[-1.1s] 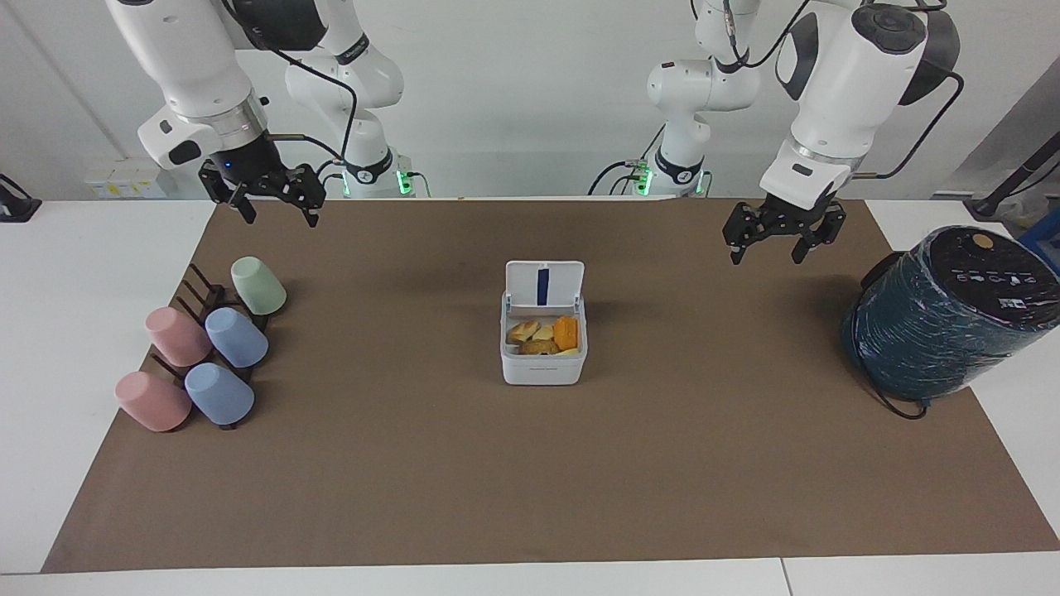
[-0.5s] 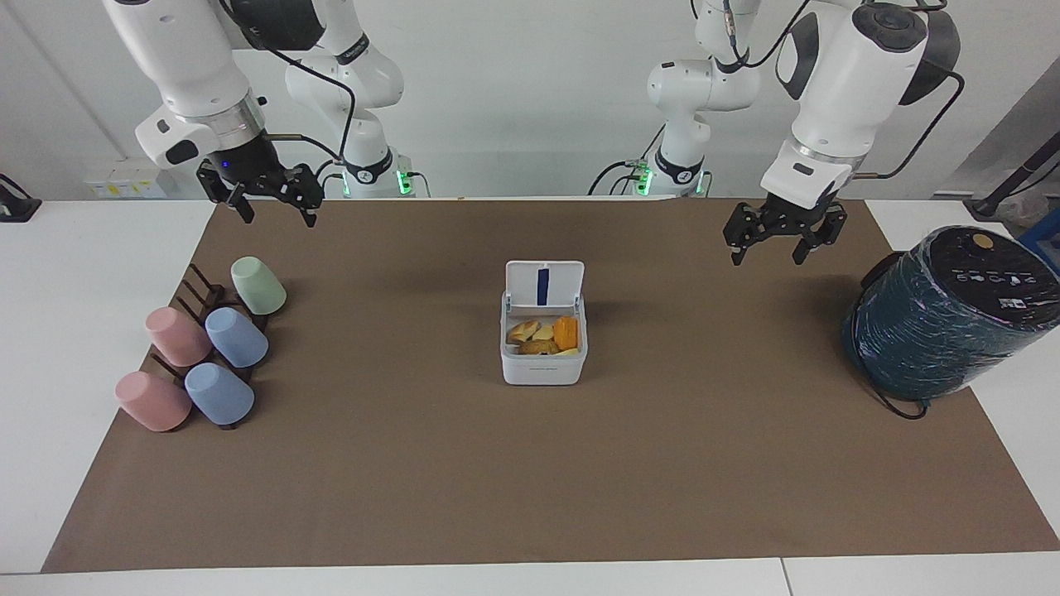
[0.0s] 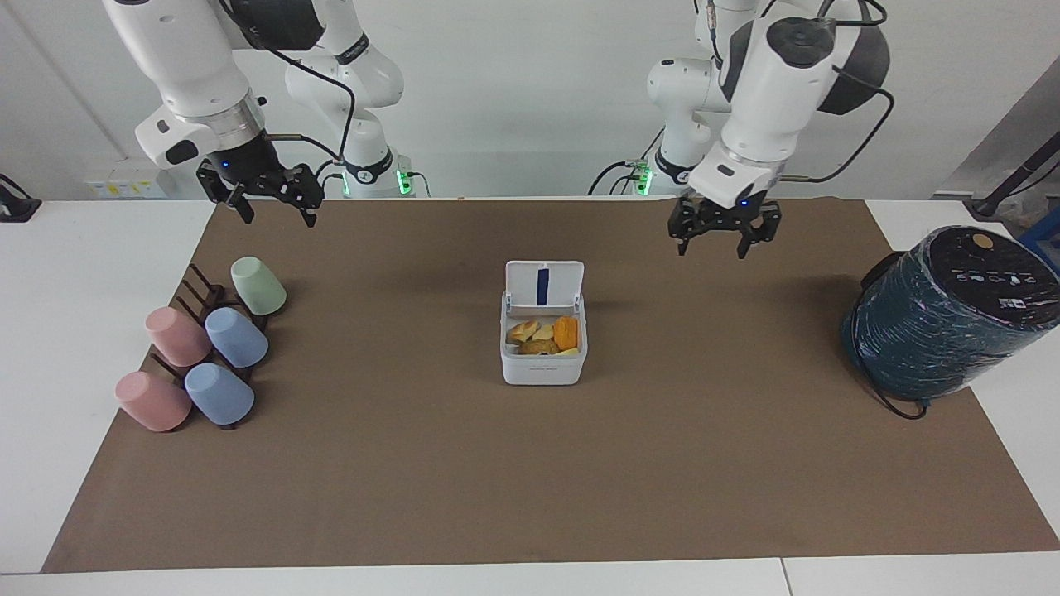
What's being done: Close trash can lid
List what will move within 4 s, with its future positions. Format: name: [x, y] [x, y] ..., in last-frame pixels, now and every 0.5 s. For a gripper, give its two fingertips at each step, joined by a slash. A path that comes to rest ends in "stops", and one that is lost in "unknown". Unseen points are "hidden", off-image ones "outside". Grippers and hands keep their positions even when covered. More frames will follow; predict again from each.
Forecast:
white trash can lid: [543, 283] [543, 283] [543, 283] [543, 286] [543, 301] [543, 320] stops
robot's left gripper: [687, 252]/[742, 254] [575, 217]/[623, 221] [516, 218]/[560, 222] [516, 266]/[535, 268] [539, 302]/[547, 302] [522, 336]/[530, 337] [520, 341]/[530, 341] [550, 321]/[573, 318] [671, 287]/[713, 282]

